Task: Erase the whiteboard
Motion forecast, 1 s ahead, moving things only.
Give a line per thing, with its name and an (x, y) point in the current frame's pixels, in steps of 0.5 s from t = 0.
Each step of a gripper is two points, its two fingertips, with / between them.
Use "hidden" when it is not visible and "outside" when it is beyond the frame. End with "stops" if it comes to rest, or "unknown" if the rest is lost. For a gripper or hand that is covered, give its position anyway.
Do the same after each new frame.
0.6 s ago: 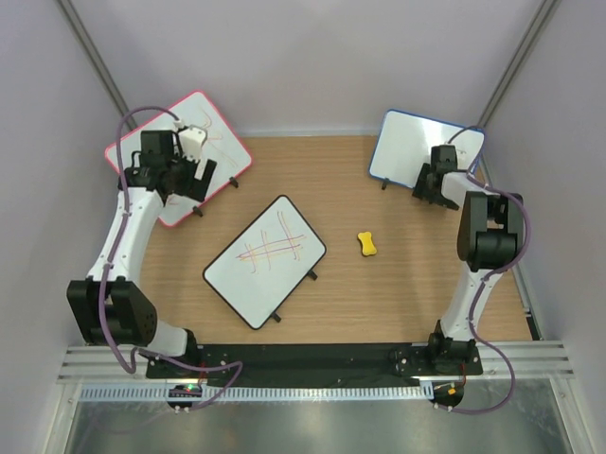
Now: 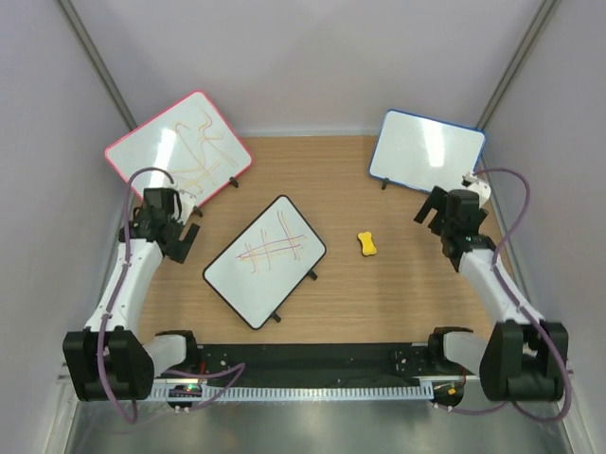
robot's left gripper: (140, 240)/(174, 253) (142, 254)/(177, 256) unknown
robot's right gripper: (424, 212)/(453, 227) (425, 230)/(453, 245) unknown

